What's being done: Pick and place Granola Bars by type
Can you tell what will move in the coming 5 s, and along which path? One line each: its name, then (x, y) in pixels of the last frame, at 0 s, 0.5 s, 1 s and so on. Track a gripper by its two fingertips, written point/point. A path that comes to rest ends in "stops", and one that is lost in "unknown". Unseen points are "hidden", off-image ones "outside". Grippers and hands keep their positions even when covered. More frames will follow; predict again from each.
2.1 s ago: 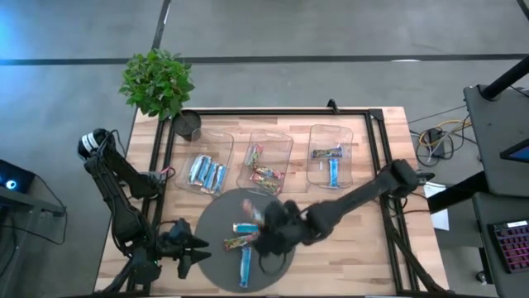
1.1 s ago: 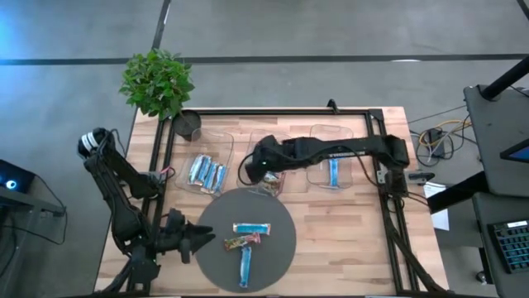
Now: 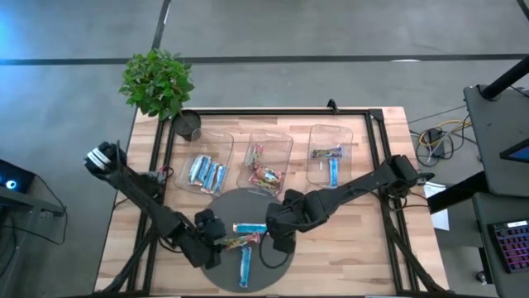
red and green granola bar: (242, 241) (242, 241) (242, 241) (242, 240) (244, 225) (251, 174) (260, 164) stops
robot's left gripper: (226, 236)/(227, 246) (230, 240)/(230, 251) (232, 238)/(234, 249) (233, 239)/(234, 247) (235, 236)/(237, 240) (252, 172)/(255, 173) (256, 168)/(260, 169) (256, 167)/(260, 169) (257, 175)/(263, 178) (242, 230)/(243, 238) (224, 237)/(224, 245)
robot's right gripper: (278, 231)/(281, 218) (278, 233)/(281, 219) (279, 232)/(281, 219) (280, 233)/(282, 220) (273, 207)/(282, 196) (280, 184)/(291, 177) (280, 183)/(291, 176) (280, 182)/(291, 174) (280, 185)/(292, 176) (275, 235)/(277, 222) (260, 241)/(262, 228)

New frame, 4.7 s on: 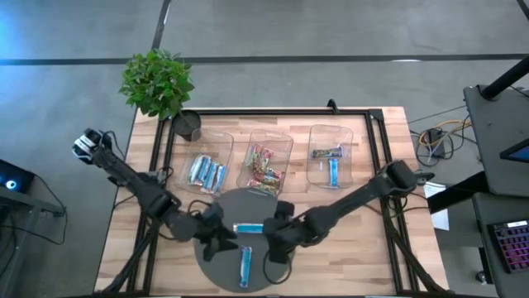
blue granola bar: (251, 228) (250, 228) (248, 227) (239, 214) (215, 179) (209, 177) (209, 182) stops
robot's left gripper: (237, 238)/(238, 246) (216, 232)/(215, 241) (210, 220)/(211, 229) (207, 207)/(208, 215) (205, 200)/(204, 211) (203, 201)/(201, 212) (208, 208)/(206, 217) (221, 221)/(222, 227) (233, 249)/(237, 254) (239, 261)/(247, 266) (243, 266)/(252, 269)
robot's right gripper: (266, 238)/(269, 224) (256, 236)/(258, 223) (260, 235)/(261, 225) (248, 220)/(249, 216) (213, 169)/(216, 168) (205, 176)/(211, 172) (256, 209)/(258, 194) (283, 214)/(293, 201) (308, 230)/(320, 221) (328, 237)/(336, 225) (338, 226)/(346, 214)

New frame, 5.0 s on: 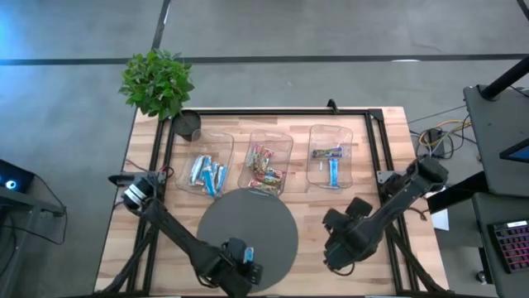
robot's left gripper: (243, 266)/(252, 269) (242, 259)/(252, 261) (243, 258)/(253, 260) (240, 255)/(250, 257) (245, 256)/(254, 258) (265, 264)/(272, 272) (259, 263)/(264, 272) (256, 267)/(258, 279) (253, 267)/(255, 278) (252, 266)/(255, 277) (251, 263)/(254, 271)

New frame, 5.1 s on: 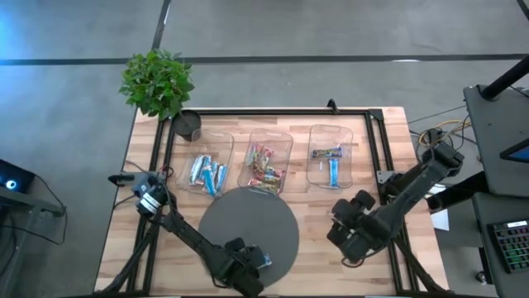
blue granola bar: (254, 267) (292, 232) (320, 159) (323, 166) (325, 172) stops
robot's left gripper: (253, 262)/(255, 268) (291, 233)/(294, 236) (319, 160)/(322, 161) (318, 153)/(322, 155) (322, 157)/(327, 160) (307, 204)/(312, 213) (311, 254)/(305, 267) (292, 223)/(284, 231) (260, 178)/(255, 186) (221, 174)/(214, 182) (208, 175)/(201, 184)
robot's right gripper: (333, 218)/(342, 207) (336, 194)/(344, 184) (341, 171)/(350, 163) (339, 164)/(348, 158) (337, 175)/(346, 167) (338, 201)/(345, 190) (336, 232)/(337, 217) (338, 227)/(333, 215) (343, 183)/(340, 172) (354, 171)/(350, 160) (350, 170)/(347, 160)

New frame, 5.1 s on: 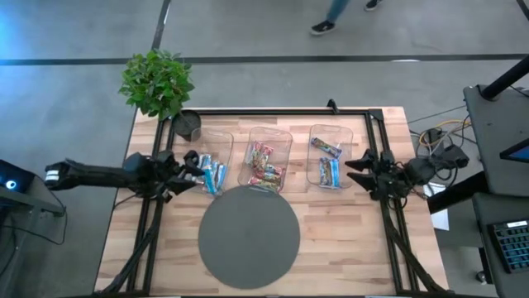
robot's left gripper: (207, 174)/(200, 183) (211, 176)/(205, 184) (206, 175)/(200, 183) (187, 168)/(178, 177) (188, 168)/(180, 178) (190, 169)/(182, 178) stops
robot's right gripper: (346, 173)/(344, 163) (337, 178)/(337, 168) (336, 178)/(337, 168) (338, 173)/(338, 164) (338, 164)/(339, 156) stops

